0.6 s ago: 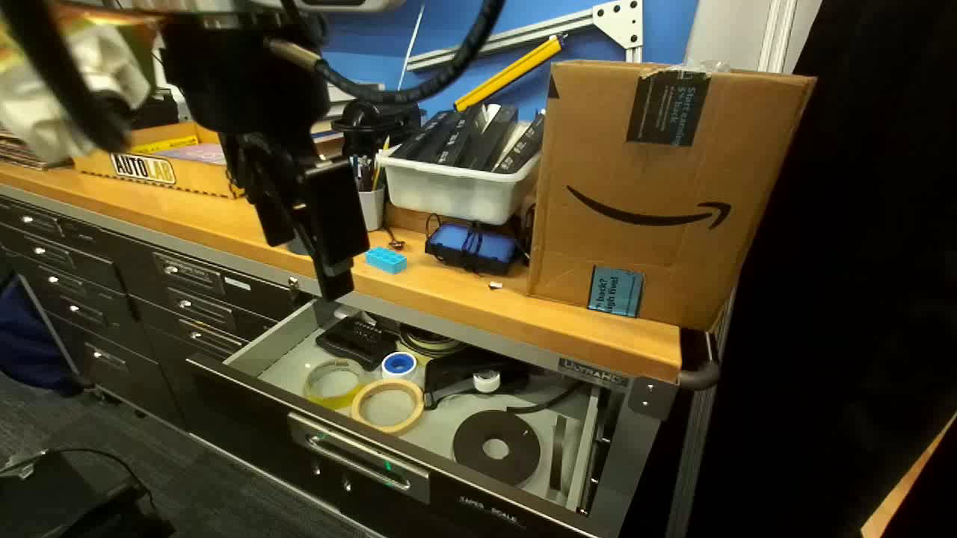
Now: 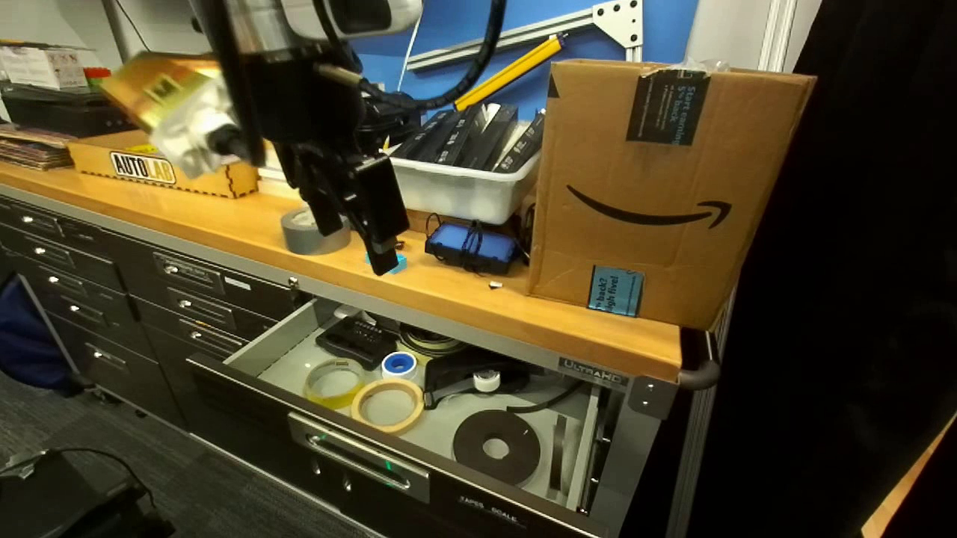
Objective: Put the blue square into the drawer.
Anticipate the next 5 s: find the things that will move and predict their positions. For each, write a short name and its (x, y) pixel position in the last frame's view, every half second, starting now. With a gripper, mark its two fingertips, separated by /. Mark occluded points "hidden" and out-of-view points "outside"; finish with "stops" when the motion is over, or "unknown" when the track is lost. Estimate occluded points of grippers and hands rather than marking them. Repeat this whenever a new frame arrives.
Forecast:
blue toy brick: (386, 260) (386, 260) (386, 260) (386, 260) (384, 261) (374, 282) (374, 351) (387, 403) (387, 403) (405, 382) hidden
black tool drawer with green-marked metal handle: (410, 411) (410, 411) (410, 411) (410, 411) (410, 411) (410, 411) (410, 411) (410, 411) (410, 411) (423, 400) (436, 384)
gripper: (385, 271)/(334, 236) (383, 269)/(338, 251) (383, 273)/(339, 261) (393, 271)/(350, 260) (412, 268)/(372, 260) (394, 283)/(362, 275) (397, 361)/(361, 348) (415, 399)/(364, 376) (380, 498)/(315, 474) (360, 497)/(311, 468) (390, 418)/(354, 390)

